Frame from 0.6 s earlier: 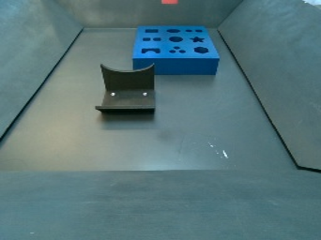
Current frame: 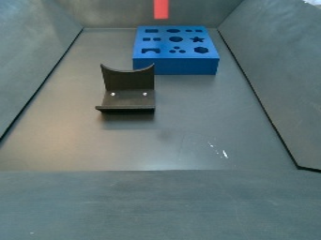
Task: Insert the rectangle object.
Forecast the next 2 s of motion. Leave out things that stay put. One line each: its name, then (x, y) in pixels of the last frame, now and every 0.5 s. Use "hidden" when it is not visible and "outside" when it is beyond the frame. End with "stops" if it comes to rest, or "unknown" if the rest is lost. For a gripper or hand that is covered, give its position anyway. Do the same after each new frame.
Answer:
red rectangular peg: (161, 9) (150, 14) (149, 16) (153, 16) (153, 18)

